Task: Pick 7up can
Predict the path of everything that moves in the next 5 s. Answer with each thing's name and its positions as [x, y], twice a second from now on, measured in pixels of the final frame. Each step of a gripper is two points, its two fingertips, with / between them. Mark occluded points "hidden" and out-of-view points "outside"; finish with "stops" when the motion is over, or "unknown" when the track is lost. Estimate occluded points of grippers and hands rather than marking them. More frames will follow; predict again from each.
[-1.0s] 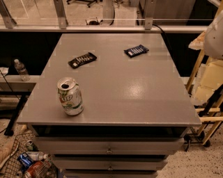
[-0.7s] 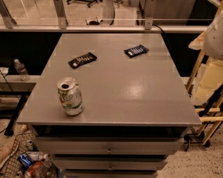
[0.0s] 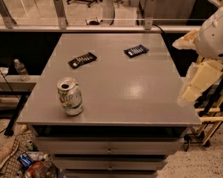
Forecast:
robot gripper: [173, 45]/[180, 104] [145, 48]/[153, 106] [128, 54]/[135, 111] [116, 61]/[121, 116] [104, 68]/[107, 121] [98, 69]/[98, 120] [93, 70]/[88, 119] [86, 72]/[78, 120] [78, 73]/[68, 121] [72, 80]/[63, 114] [69, 86]/[61, 106]

